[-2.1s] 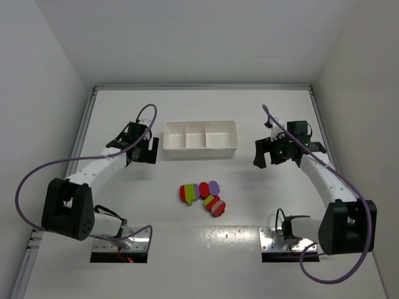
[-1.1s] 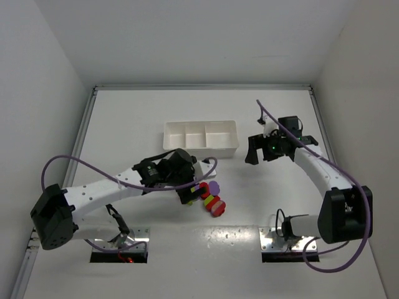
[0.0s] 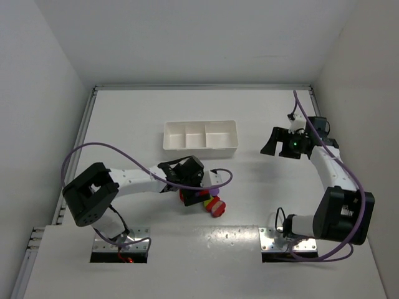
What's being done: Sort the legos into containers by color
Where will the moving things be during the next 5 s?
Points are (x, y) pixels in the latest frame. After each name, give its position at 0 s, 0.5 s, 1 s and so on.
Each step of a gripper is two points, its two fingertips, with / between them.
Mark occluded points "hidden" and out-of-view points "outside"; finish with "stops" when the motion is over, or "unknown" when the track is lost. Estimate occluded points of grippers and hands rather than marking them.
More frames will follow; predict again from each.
red oval lego: (204, 190) (204, 186) (213, 170) (220, 165) (223, 162) (227, 150) (224, 146) (223, 141) (218, 143) (213, 141) (212, 139)
purple flower lego: (214, 188) (213, 184) (222, 166) (229, 162) (231, 158) (237, 147) (235, 143) (234, 138) (229, 139) (223, 138) (222, 134)
red, green and purple lego stack: (190, 194) (189, 189) (198, 176) hidden hidden (192, 177) (196, 167) (217, 165) (220, 166) stops
robot's left gripper: (192, 180)/(196, 200) (191, 178)/(195, 193) (200, 164)/(206, 178) (206, 159)/(213, 173) (208, 158)/(215, 172) (190, 169)/(197, 183) (196, 154)/(206, 167) (195, 159)/(205, 171) (202, 141)/(207, 143) (207, 136)/(211, 138) (207, 136)/(209, 137)
robot's right gripper: (262, 151)/(278, 154) (258, 151)/(273, 154) (238, 155)/(246, 161) (229, 154)/(233, 159) (230, 156)/(231, 158) (236, 146)/(237, 148) (234, 143)/(235, 144) (234, 138)/(234, 139) (228, 140)/(228, 140) (222, 137)/(222, 138) (222, 133)/(222, 134)

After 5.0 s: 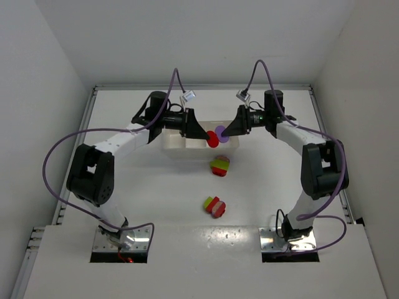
red oval lego: (212, 139) (179, 130) (173, 126) (172, 134) hidden (181, 139) stops
purple flower lego: (222, 134) (231, 119) (227, 127) (221, 136) (214, 140) stops
purple lego with orange print: (218, 207) (218, 207) (218, 207) (218, 207) (218, 207) (218, 207) (218, 207) (218, 207) (218, 207) (220, 198) (221, 178)
red curved lego: (220, 211) (220, 211) (220, 211) (220, 211) (220, 211) (220, 211) (220, 211) (220, 211) (221, 211) (223, 200) (225, 178)
red rectangular lego: (213, 204) (213, 204) (213, 204) (213, 204) (213, 204) (213, 204) (213, 204) (213, 204) (213, 203) (214, 195) (214, 179)
robot's left gripper: (207, 136)/(209, 137) (172, 127)/(177, 128) (165, 122)/(171, 124) (165, 124)/(177, 127) (186, 142)/(195, 153) (204, 184)/(202, 199) (212, 188)/(202, 202) (218, 194)/(204, 211) (220, 196)/(207, 212) (221, 194)/(212, 207) (215, 167)/(215, 182)
robot's right gripper: (222, 133)/(222, 134) (230, 120)/(233, 120) (227, 128)/(232, 127) (220, 128)/(233, 124) (230, 146)/(242, 138) (249, 165)/(263, 158) (259, 160)/(274, 156) (258, 160)/(273, 156) (258, 159)/(273, 155) (257, 161)/(271, 157) (242, 156)/(249, 158)

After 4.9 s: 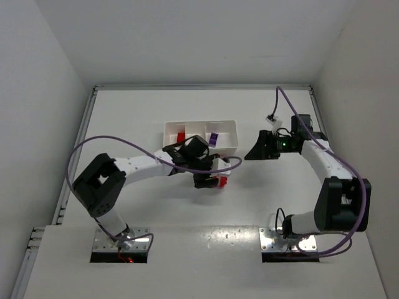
purple lego with orange print: (220, 181) (224, 165) (226, 162) (226, 161) (227, 160) (232, 152) (230, 150) (227, 147) (226, 145) (223, 150) (223, 127)
red curved lego: (224, 181) (227, 165) (229, 162) (231, 160) (232, 160) (236, 152) (234, 150) (231, 147) (231, 145) (240, 139) (249, 138)
red rectangular lego: (214, 179) hidden hidden hidden hidden hidden (206, 194) (205, 202) stops
lime green square lego: hidden hidden hidden hidden hidden hidden (201, 193) (200, 200) stops
robot's left gripper: (214, 172)/(212, 187) (215, 158)/(218, 173) (217, 154)/(220, 169) (218, 152)/(222, 167) (218, 151)/(222, 166) (205, 165)/(210, 180) (206, 156)/(213, 171) (220, 140)/(223, 145) (223, 142)/(224, 144) (220, 144)/(221, 146) (217, 122)/(221, 125)
robot's right gripper: (245, 158)/(254, 158) (235, 154)/(238, 157) (232, 158)/(235, 160) (229, 157)/(231, 159) (231, 157)/(232, 157) (236, 154)/(237, 155) (235, 152)/(236, 152) (231, 148)/(231, 147) (230, 146)/(229, 146) (237, 140)/(237, 140) (250, 139)/(251, 138)

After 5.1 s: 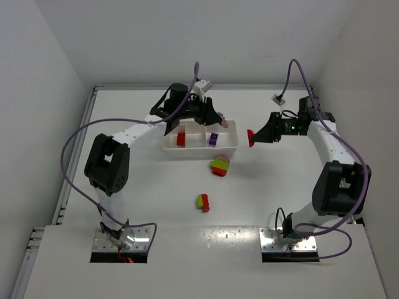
purple lego with orange print: (223, 120) (221, 140) (229, 144) stops
red curved lego: (251, 138) (244, 131) (206, 119) (179, 131) (173, 146) (175, 146) (175, 146) hidden hidden hidden hidden
red rectangular lego: (205, 203) (205, 203) (205, 203) (205, 203) (205, 203) (205, 203) (205, 203) (205, 203) (205, 203) (211, 194) (219, 180)
robot's left gripper: (217, 117)/(221, 120) (209, 124)/(221, 129) (135, 93)/(150, 92) (123, 109)/(140, 111) (161, 137)/(172, 152) (191, 178)/(191, 200) (208, 176)/(191, 190) (203, 192)/(184, 201) (210, 196)/(192, 204) (209, 201)/(199, 205) (219, 171)/(214, 181)
robot's right gripper: (250, 139)/(251, 138) (247, 133)/(249, 132) (199, 118)/(201, 116) (181, 132)/(185, 130) (186, 129)/(194, 124) (247, 131)/(261, 127) (260, 143)/(274, 141) (268, 142)/(283, 142) (270, 144)/(284, 144) (269, 147)/(283, 147) (243, 156)/(249, 151)

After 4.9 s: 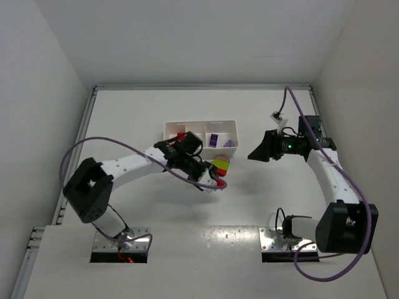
red rectangular lego: (219, 182) (222, 170) (218, 163) (219, 159) (219, 157) (219, 153) (221, 150) (221, 151) (221, 154) (221, 157) (228, 153)
lime green square lego: hidden (219, 175) (216, 168) (218, 164) (218, 163) (217, 159) (214, 152) (212, 151) (212, 155) (215, 146) (218, 128)
robot's left gripper: (217, 178)/(211, 187) (220, 168)/(218, 178) (217, 161)/(216, 171) (220, 158)/(218, 167) (220, 158)/(218, 167) (208, 146)/(213, 169) (210, 144)/(216, 167) (211, 144)/(215, 162) (214, 150)/(216, 160) (216, 153)/(217, 162) (217, 120)/(222, 129)
robot's right gripper: (248, 156)/(254, 154) (234, 153)/(236, 146) (230, 165)/(231, 153) (225, 169)/(225, 159) (224, 163)/(224, 159) (224, 158)/(225, 156) (219, 151)/(220, 151) (219, 153)/(219, 152) (218, 156)/(218, 156) (220, 159)/(221, 159) (231, 156)/(233, 155)

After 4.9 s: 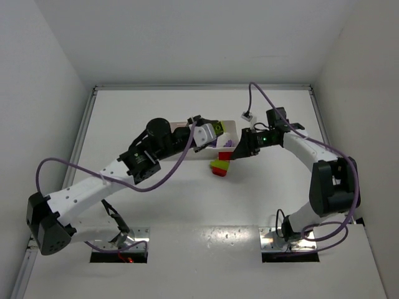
red rectangular lego: (227, 156) (233, 136) (237, 135) (213, 129) (191, 128) (174, 139) hidden hidden (173, 139) hidden hidden
lime green square lego: (218, 128) hidden (199, 138) (195, 144) (194, 146) (194, 146) hidden hidden hidden hidden hidden
robot's left gripper: (218, 122)/(222, 131) (202, 118)/(208, 122) (197, 124)/(207, 130) (180, 89)/(199, 94) (138, 87)/(160, 91) (133, 92)/(156, 96) (184, 132)/(198, 147) (218, 160)/(217, 181) (224, 163)/(218, 181) (227, 159)/(221, 178) (226, 157)/(221, 175)
robot's right gripper: (230, 157)/(232, 157) (236, 138)/(239, 137) (240, 136)/(243, 135) (225, 128)/(228, 127) (188, 132)/(190, 130) (173, 133)/(184, 126) (230, 110)/(246, 104) (263, 141)/(279, 139) (269, 139)/(286, 139) (270, 141)/(286, 142) (268, 141)/(284, 143)

